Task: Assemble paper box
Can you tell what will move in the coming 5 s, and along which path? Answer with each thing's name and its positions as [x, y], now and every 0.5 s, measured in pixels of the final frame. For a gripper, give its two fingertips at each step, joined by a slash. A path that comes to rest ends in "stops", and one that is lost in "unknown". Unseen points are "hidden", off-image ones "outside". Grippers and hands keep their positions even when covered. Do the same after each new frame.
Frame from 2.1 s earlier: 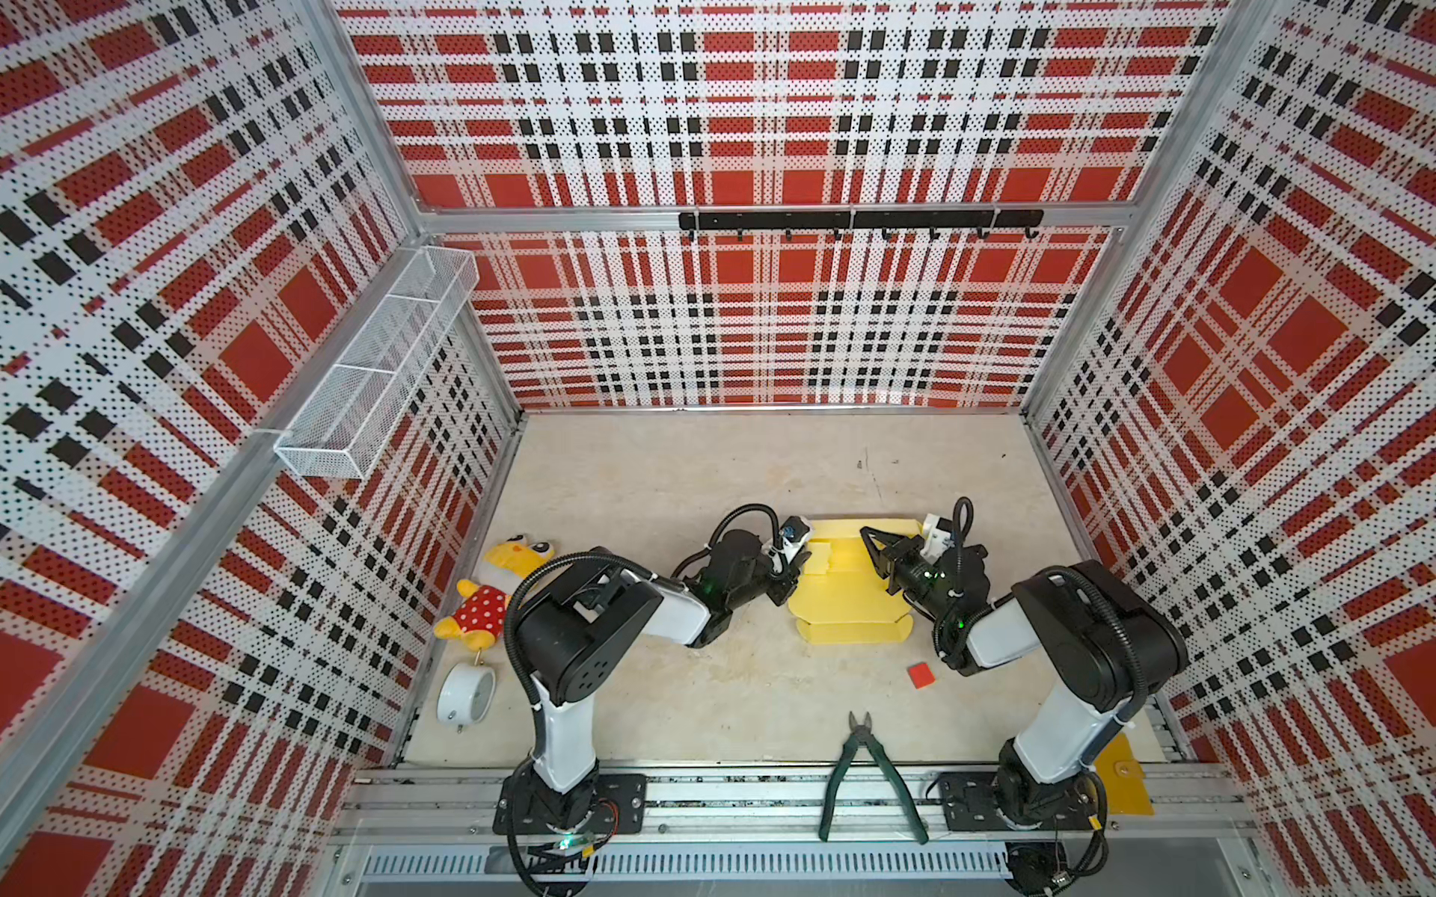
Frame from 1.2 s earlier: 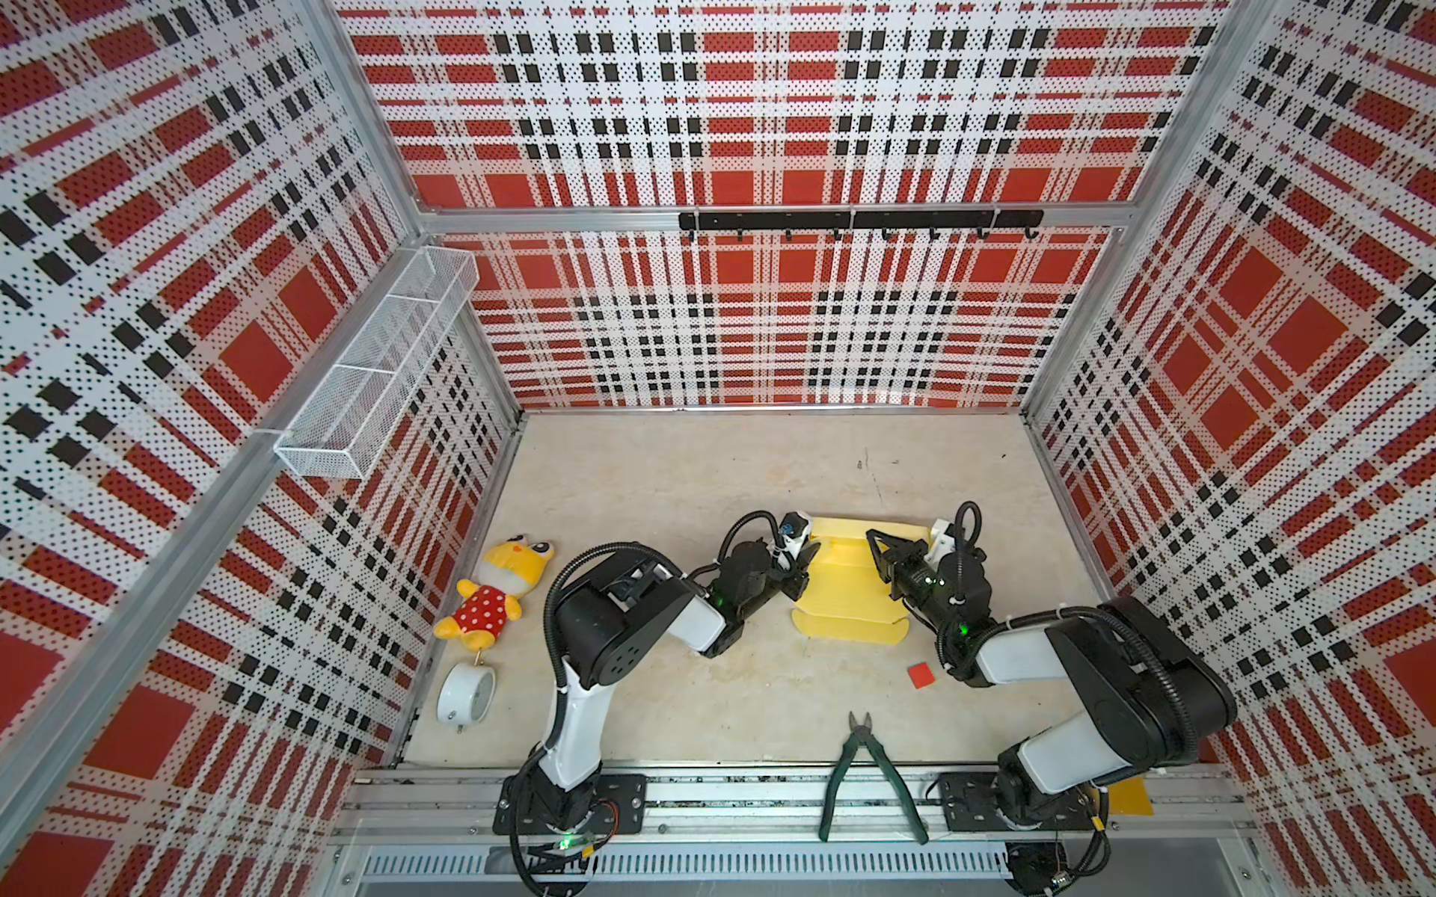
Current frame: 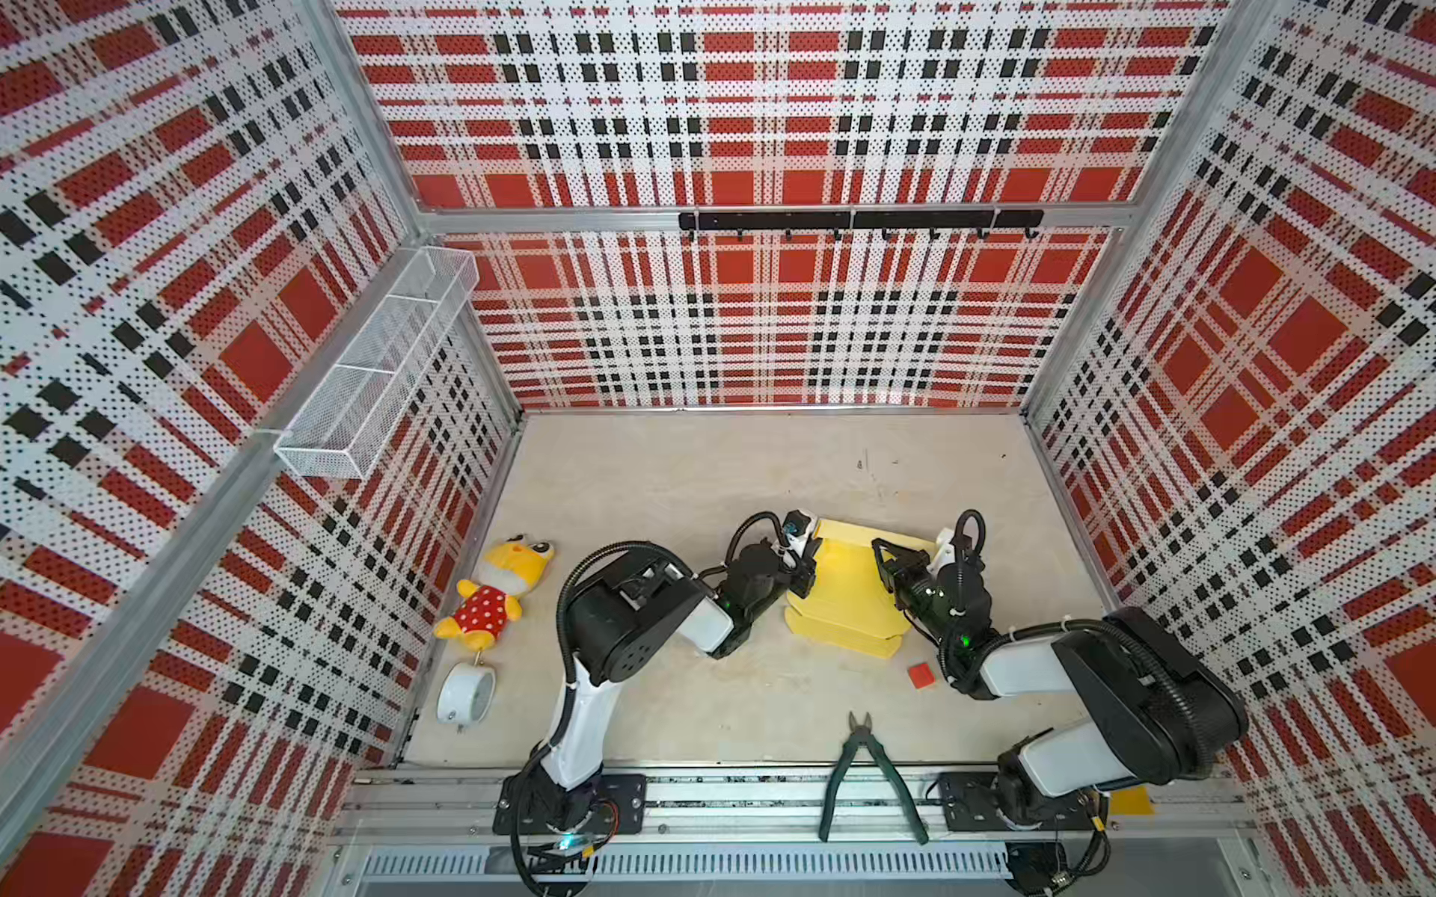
robot's left gripper: [815, 535]/[820, 539] [816, 533]/[819, 535] [822, 537]/[824, 539] [831, 542]/[834, 545] [833, 544]/[836, 546] [831, 544]/[836, 548] [828, 552]/[840, 562] [833, 556]/[842, 564] stops
robot's right gripper: [875, 543]/[875, 543] [860, 555]/[863, 564] [853, 584]/[865, 596] [860, 509]/[886, 515] [835, 529]/[858, 526] [834, 533]/[853, 531] [833, 532]/[849, 530] stops

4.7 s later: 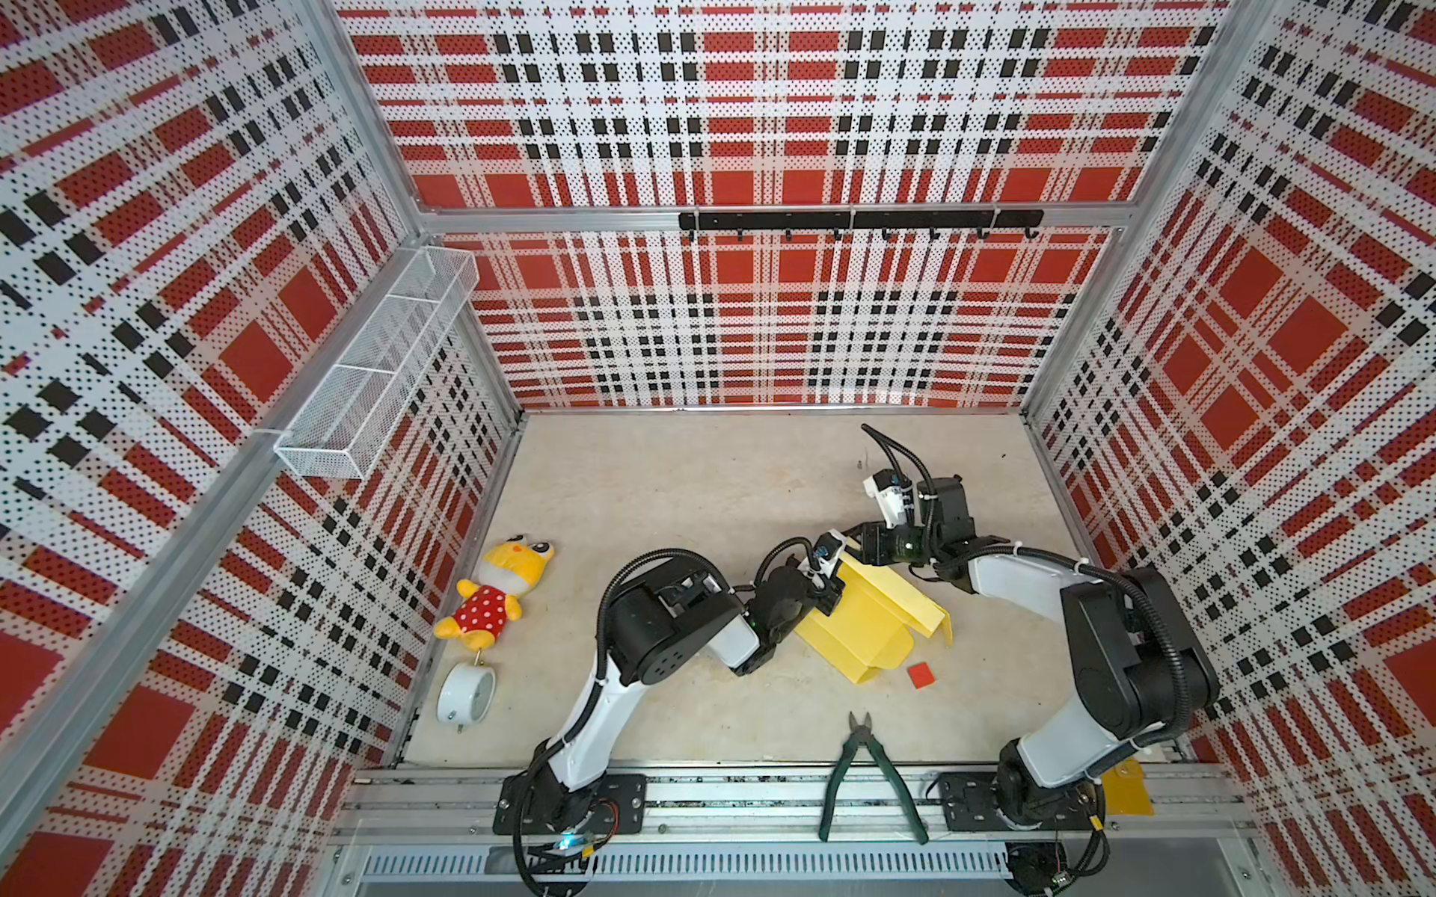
yellow paper box: [873, 608] [870, 610] [868, 613] [866, 614] [867, 613] [869, 609] [859, 585] [824, 523] [779, 500] [742, 546] [728, 564]
robot's left gripper: [842, 552]/[844, 553] [841, 548]/[842, 550] [830, 545]/[840, 552] [827, 557]/[834, 562] [833, 556]/[840, 560] [837, 557]/[839, 558] [836, 539]/[839, 541] [809, 461]/[813, 464] [770, 436]/[773, 440] [769, 491]/[768, 494] [771, 528]/[768, 530]
robot's right gripper: [834, 541]/[847, 540] [832, 542]/[844, 541] [830, 541]/[842, 542] [830, 541]/[841, 542] [830, 541]/[841, 541] [831, 542]/[843, 543] [869, 496]/[889, 496] [913, 498]/[943, 499] [934, 514]/[986, 522] [935, 514]/[986, 523] [931, 528]/[981, 537]

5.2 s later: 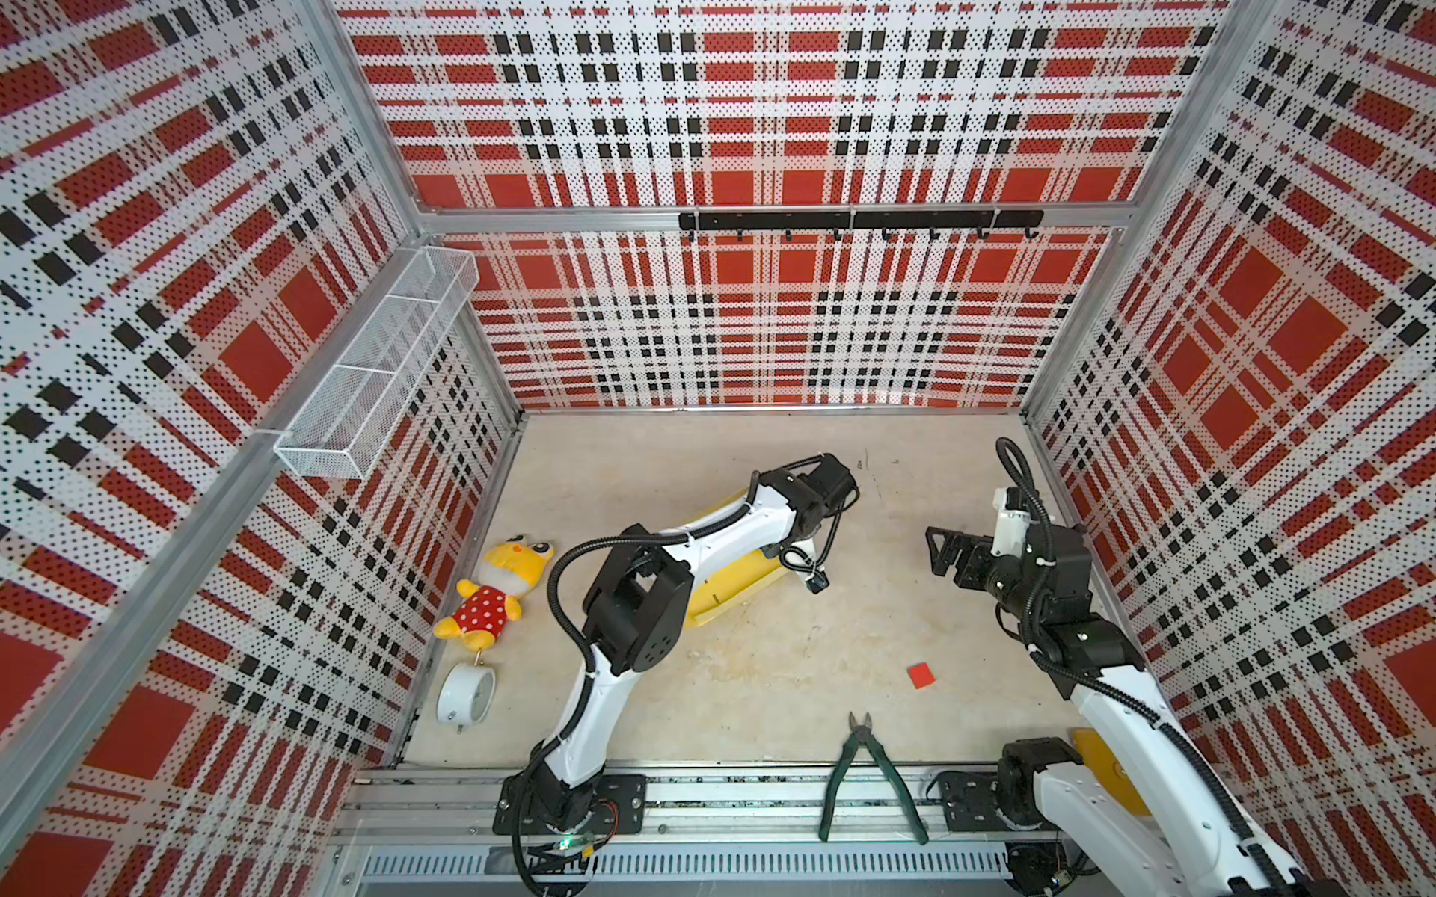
yellow paper box: [727, 561] [727, 557] [727, 558] [727, 558] [727, 558] [727, 558] [727, 558] [727, 558] [744, 550] [766, 540] [788, 529]
robot's left gripper: [774, 528]/[771, 530] [777, 537]/[773, 539] [800, 549]/[777, 558] [844, 538]/[805, 559] [817, 428]/[814, 495] [629, 388]/[687, 410] [593, 479]/[645, 472] [560, 487]/[610, 470] [560, 480]/[609, 463] [560, 479]/[609, 463] [597, 472]/[641, 470]
robot's right gripper: [931, 530]/[981, 539] [925, 542]/[973, 552] [924, 544]/[972, 555] [920, 543]/[968, 554] [895, 538]/[942, 545] [833, 538]/[879, 533] [789, 546]/[825, 537] [775, 551]/[800, 543] [771, 551]/[793, 545] [777, 546]/[780, 545] [822, 538]/[824, 538]

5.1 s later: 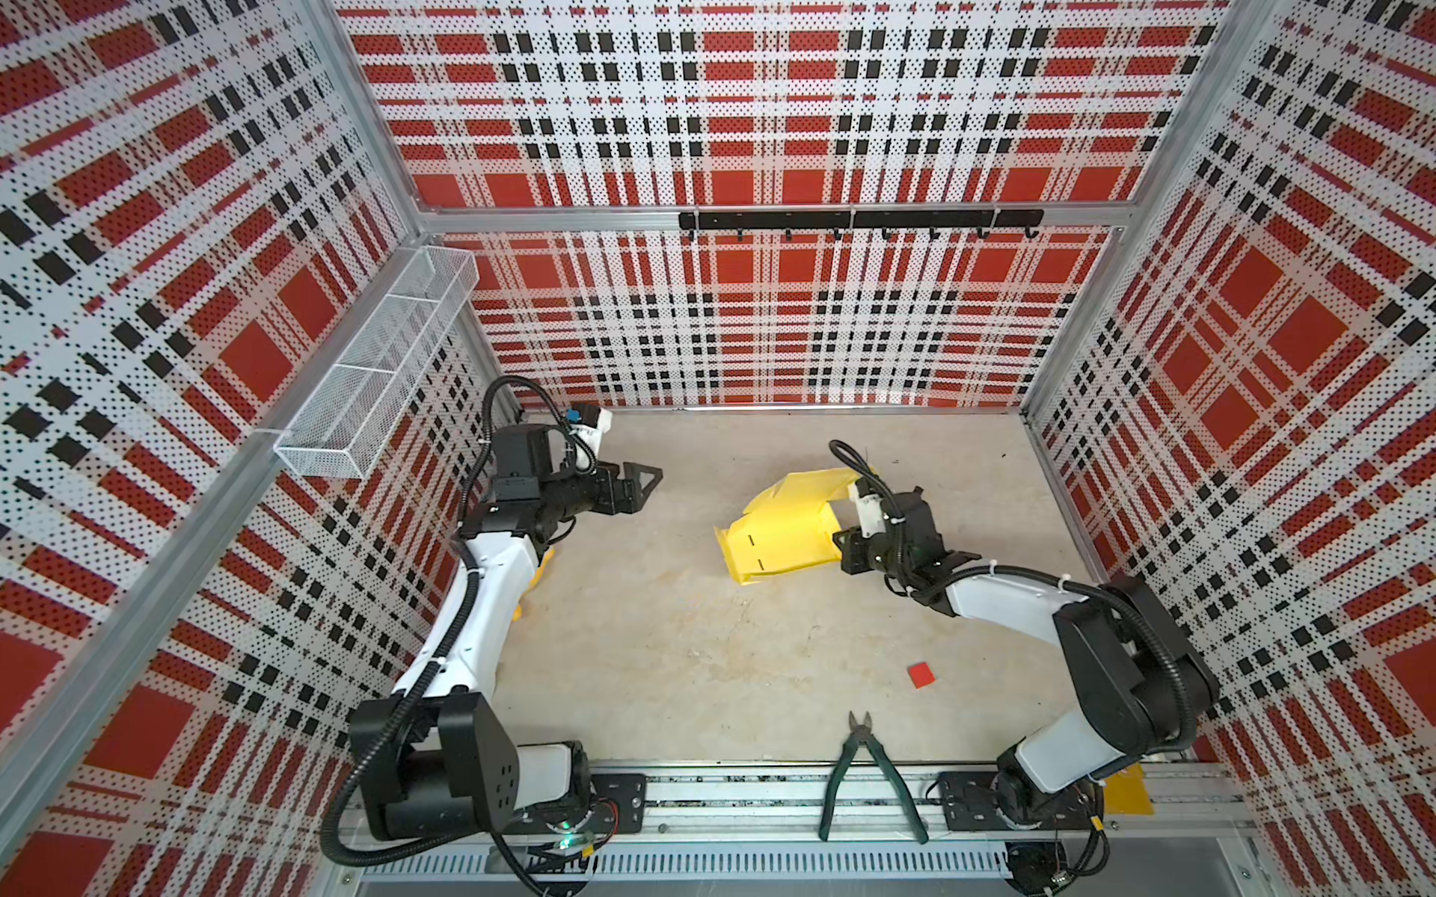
yellow paper box: [792, 527] [798, 548] [797, 573] [793, 578] [783, 577] [775, 569] [775, 565] [787, 545] [814, 493] [823, 482] [810, 491]
robot's left gripper: [617, 469]/[658, 473] [675, 488]/[698, 511] [717, 534]/[725, 569] [734, 550]/[737, 588] [743, 556]/[745, 587] [740, 552]/[744, 570] [738, 544]/[743, 563] [698, 514]/[713, 538] [705, 516]/[722, 543] [752, 552]/[753, 553] [746, 539]/[747, 540]
robot's right gripper: [833, 538]/[835, 537] [827, 539]/[829, 538] [820, 551]/[820, 549] [810, 560]/[811, 559] [804, 556]/[805, 555] [799, 552]/[800, 551] [801, 551]/[802, 549] [826, 543]/[827, 542] [852, 529]/[854, 529] stops

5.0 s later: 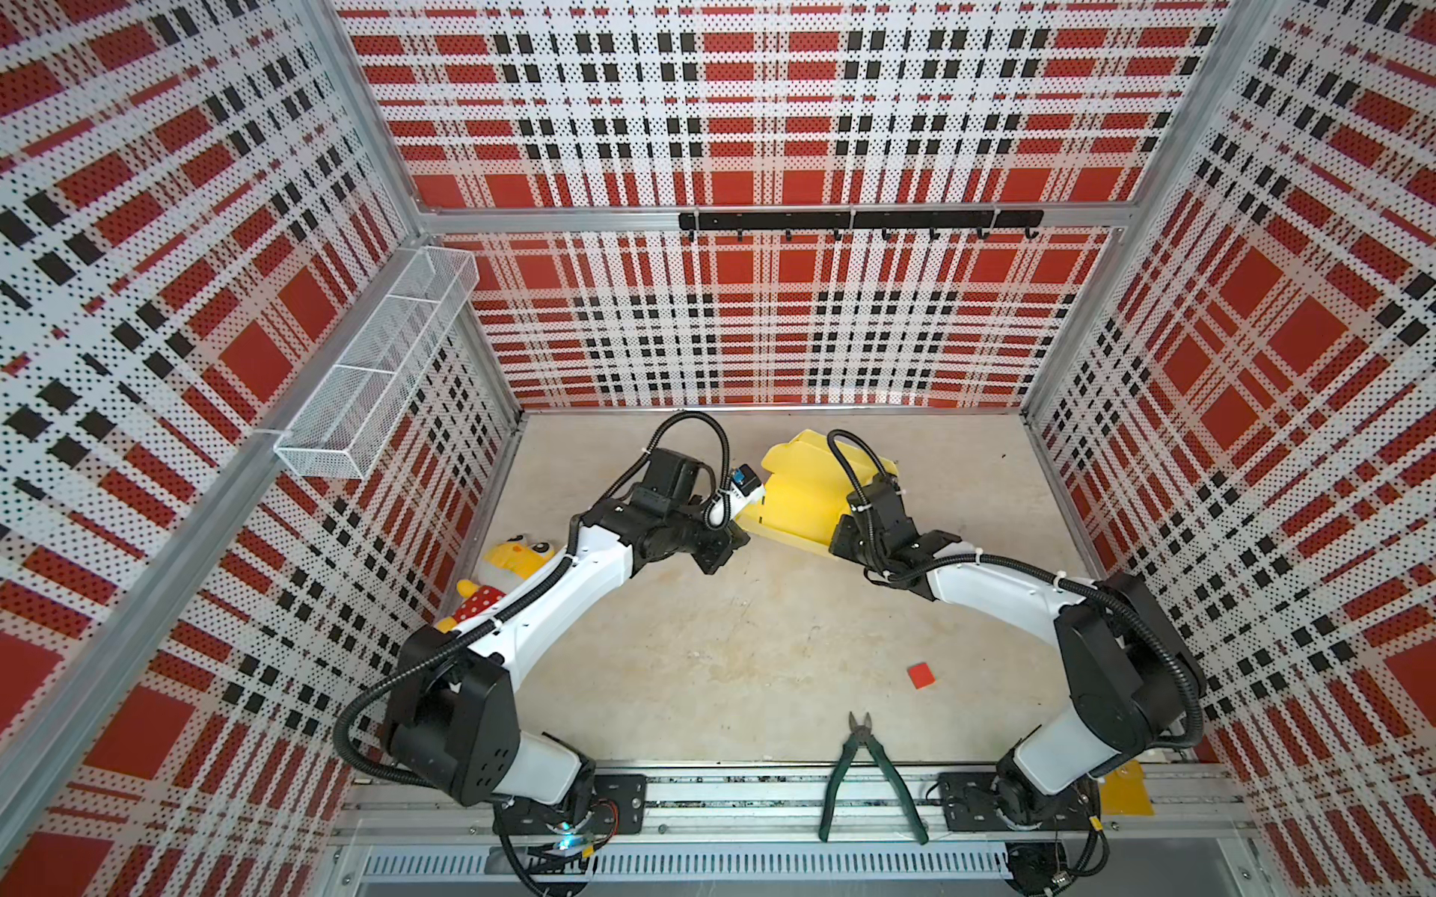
yellow paper box: [810, 491] [801, 488] [790, 487] [794, 488] [817, 483] [857, 475] [865, 478] [846, 475] [826, 468] [811, 476] [814, 479]
robot's left gripper: [746, 539]/[747, 540] [739, 527]/[740, 527] [733, 521]/[734, 521] [738, 525]/[739, 525] [748, 525]/[753, 530] [748, 513]/[765, 530] [716, 499]/[741, 511] [705, 488]/[728, 488] [721, 471]/[733, 470] [733, 472]/[742, 473] [746, 480]/[751, 482]
robot's right gripper: [844, 532]/[845, 533] [834, 531]/[836, 532] [817, 527]/[819, 527] [814, 526]/[816, 527] [837, 523]/[839, 523] [894, 511]/[896, 512] [901, 513]/[903, 514] [873, 509]/[875, 509] [848, 497]/[850, 498] [833, 507]/[835, 507] [837, 512]/[839, 513]

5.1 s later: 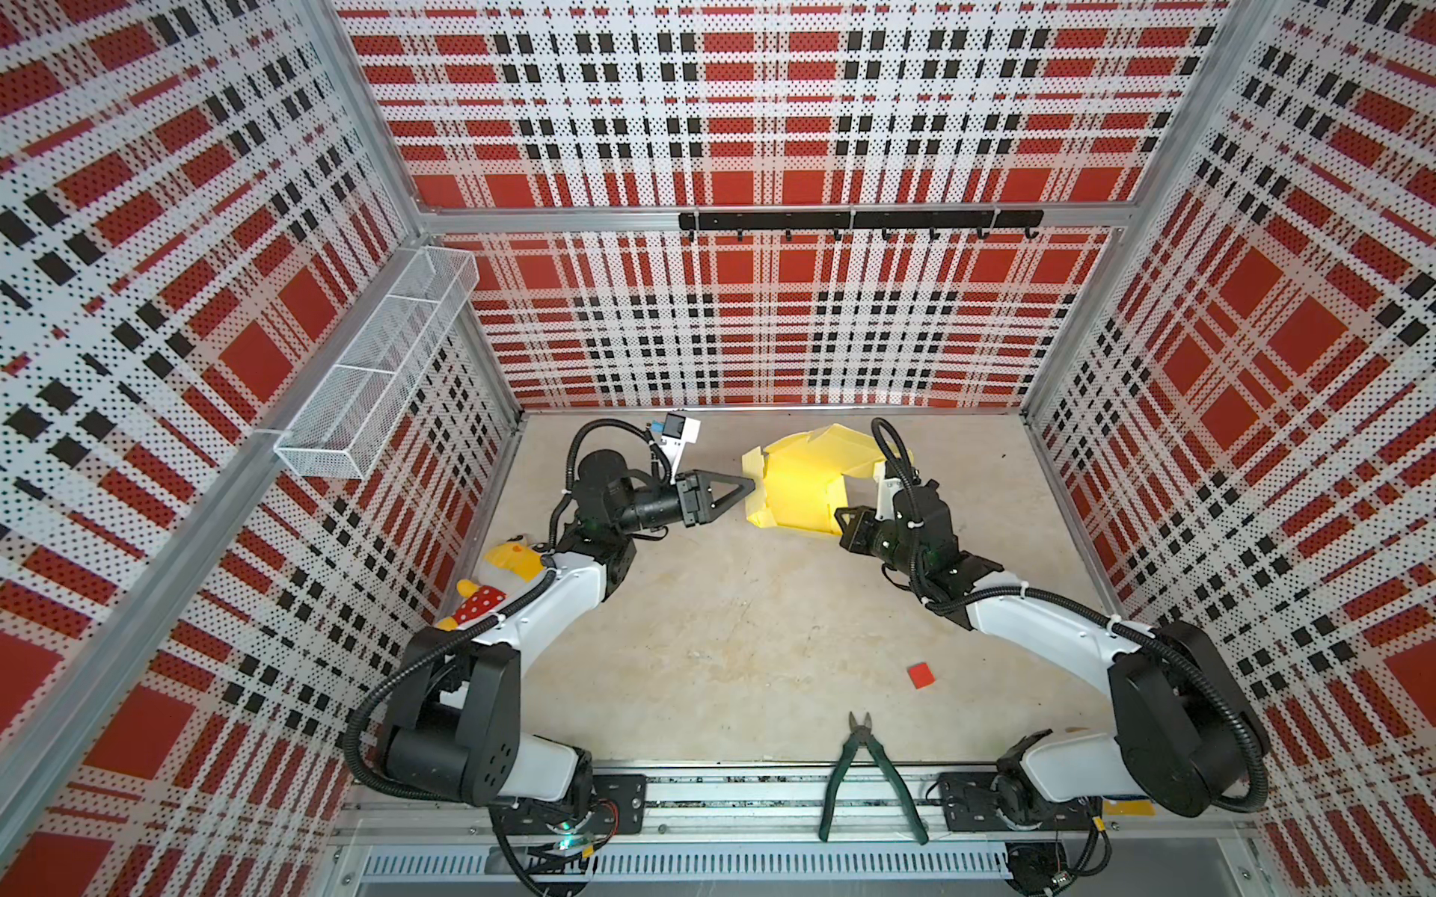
yellow paper box: [814, 480] [806, 480] [805, 478] [810, 479] [799, 483] [785, 483] [776, 476] [793, 465] stops
robot's left gripper: [748, 482]/[753, 484] [749, 489]/[755, 491] [733, 484]/[740, 485] [732, 495]/[744, 495] [741, 505]/[751, 505] [731, 508]/[742, 508] [738, 497]/[747, 497] [755, 498]/[761, 499] [752, 502]/[763, 504] [750, 500]/[753, 500] [749, 489]/[765, 491]

